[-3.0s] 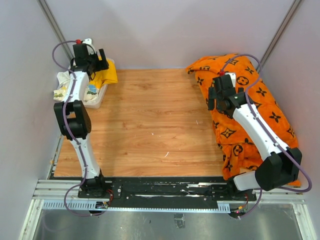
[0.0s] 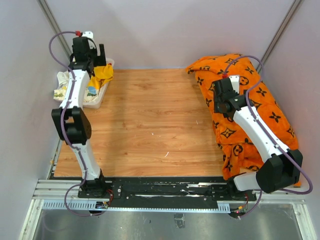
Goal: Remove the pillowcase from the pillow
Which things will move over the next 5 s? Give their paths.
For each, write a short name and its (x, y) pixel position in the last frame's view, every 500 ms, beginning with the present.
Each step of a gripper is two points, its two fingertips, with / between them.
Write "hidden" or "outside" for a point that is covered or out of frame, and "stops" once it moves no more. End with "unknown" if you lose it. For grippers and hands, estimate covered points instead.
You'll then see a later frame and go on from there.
orange patterned pillowcase: (244, 115) (244, 115) (242, 115) (210, 123) (207, 123) (207, 124) (207, 124) (198, 124) (186, 124) (181, 125) (181, 125)
robot's left gripper: (85, 61)/(103, 60) (109, 41)/(125, 45) (135, 61)/(140, 81) (147, 69)/(148, 88) (127, 47)/(145, 57) (161, 79)/(166, 95) (173, 72)/(187, 77) (191, 108)/(192, 108) (157, 107)/(158, 107) (149, 84)/(166, 90) (165, 98)/(173, 112)
robot's right gripper: (224, 108)/(244, 109) (230, 116)/(234, 116) (218, 110)/(218, 110) (181, 102)/(182, 102) (205, 96)/(226, 97) (224, 105)/(242, 111) (225, 104)/(242, 111) (220, 111)/(223, 112) (192, 106)/(195, 106) (189, 101)/(204, 100) (192, 105)/(208, 104)

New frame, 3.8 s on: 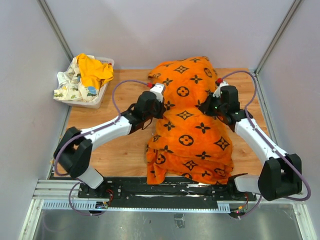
orange patterned pillowcase: (188, 124) (181, 125) (181, 125) (181, 125) (181, 125) (181, 125) (184, 116) (184, 113) stops
robot's left gripper: (165, 109)/(165, 109) (142, 89)/(160, 92) (168, 87)/(176, 102) (163, 89)/(177, 101) (166, 110)/(178, 124) (163, 124)/(175, 137) (166, 97)/(182, 104) (167, 77)/(184, 85) (183, 82)/(192, 99) (183, 98)/(191, 113) (187, 94)/(195, 109)
robot's right gripper: (200, 108)/(201, 108) (186, 104)/(201, 104) (191, 104)/(206, 104) (195, 111)/(211, 110) (190, 131)/(207, 125) (200, 133)/(207, 130) (205, 108)/(206, 107) (203, 71)/(208, 72) (199, 90)/(213, 93) (202, 102)/(217, 103) (206, 108)/(223, 108)

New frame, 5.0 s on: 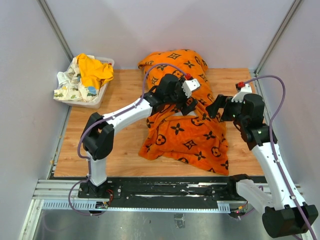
robot's left gripper: (188, 94)/(196, 109) (198, 102)/(201, 118) (192, 92)/(201, 107) (188, 80)/(201, 91) (186, 81)/(198, 91) (183, 79)/(196, 88) (179, 80)/(192, 88) (177, 91)/(185, 106) (194, 114)/(201, 125) (185, 106)/(199, 115) (185, 111)/(196, 118)
robot's right gripper: (207, 108)/(223, 108) (208, 109)/(225, 110) (208, 110)/(225, 110) (196, 120)/(211, 117) (195, 115)/(201, 114) (190, 143)/(192, 143) (190, 152)/(192, 151) (197, 144)/(198, 144) (196, 146)/(197, 146) stops

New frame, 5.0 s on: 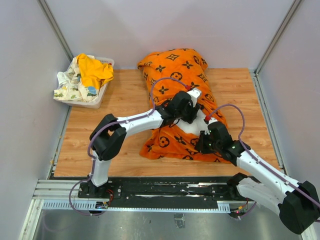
orange patterned pillowcase: (182, 107) (180, 104) (178, 94) (179, 98) (179, 98) (180, 97) (180, 95) (173, 95) (170, 96) (169, 96) (167, 95)
white pillow: (183, 105) (182, 100) (181, 89) (181, 93) (181, 94) (181, 93) (179, 93) (171, 97) (167, 99) stops
robot's left gripper: (188, 113)/(194, 117) (186, 97)/(187, 97) (182, 77)/(182, 77) (188, 87)/(189, 87) (189, 89)/(190, 89) (189, 80)/(189, 80) (184, 79)/(184, 79) (170, 83)/(171, 83) (164, 90)/(165, 90) (162, 90)/(163, 90) (157, 89)/(158, 89)
robot's right gripper: (196, 147)/(197, 147) (197, 144)/(198, 144) (187, 142)/(203, 137) (177, 110)/(194, 100) (171, 113)/(177, 109) (162, 139)/(163, 139) (171, 147)/(172, 146) (168, 131)/(181, 118) (179, 112)/(196, 103) (189, 112)/(206, 107) (193, 121)/(207, 121)

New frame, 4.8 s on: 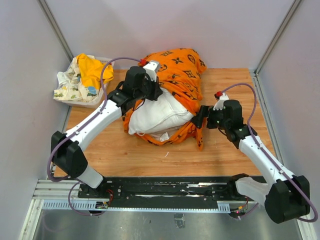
orange patterned pillowcase: (167, 95) (165, 95) (163, 94) (163, 95) (164, 96) (165, 96) (165, 95) (169, 94) (175, 94) stops
white pillow: (166, 100) (162, 99) (160, 98) (160, 99) (162, 100) (164, 101) (164, 99) (172, 94) (179, 91) stops
robot's left gripper: (160, 91)/(161, 91) (156, 89)/(156, 89) (157, 89)/(158, 90) (159, 90)/(159, 90) (159, 92)/(160, 92) (160, 94)/(160, 94) (159, 92)/(160, 92) (173, 78)/(174, 78) (183, 74)/(183, 74) (185, 74)/(186, 74) (185, 71)/(186, 71)
robot's right gripper: (193, 120)/(207, 119) (194, 124)/(208, 128) (196, 113)/(210, 113) (182, 103)/(192, 96) (179, 102)/(182, 101) (201, 99)/(203, 99) (200, 104)/(205, 105) (182, 112)/(192, 114) (177, 108)/(187, 114) (180, 104)/(190, 107) (175, 105)/(185, 105)

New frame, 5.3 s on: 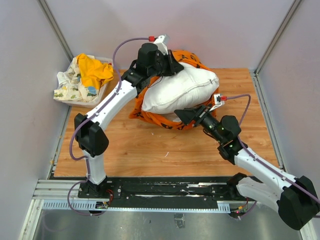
orange patterned pillowcase: (175, 91) (175, 93) (175, 94) (182, 94) (189, 94) (187, 92) (186, 90) (187, 90) (187, 91) (174, 96) (170, 106)
white pillow: (179, 87) (180, 92) (181, 95) (192, 99) (204, 103) (204, 99) (204, 94) (203, 93) (202, 95) (199, 96) (201, 91)
robot's left gripper: (182, 66)/(182, 66) (186, 71)/(186, 71) (185, 80)/(186, 80) (173, 79)/(182, 83) (157, 59)/(166, 68) (165, 88)/(165, 88) (133, 96)/(133, 96) (153, 81)/(165, 81) (164, 82)/(164, 82) (133, 83)/(133, 83) (136, 101)/(153, 101)
robot's right gripper: (175, 110)/(184, 109) (177, 96)/(185, 100) (178, 96)/(188, 104) (192, 109)/(193, 110) (218, 118)/(218, 118) (213, 119)/(214, 119) (217, 105)/(217, 105) (215, 100)/(216, 100) (214, 104)/(215, 104) (215, 101)/(215, 101) (213, 86)/(214, 86)

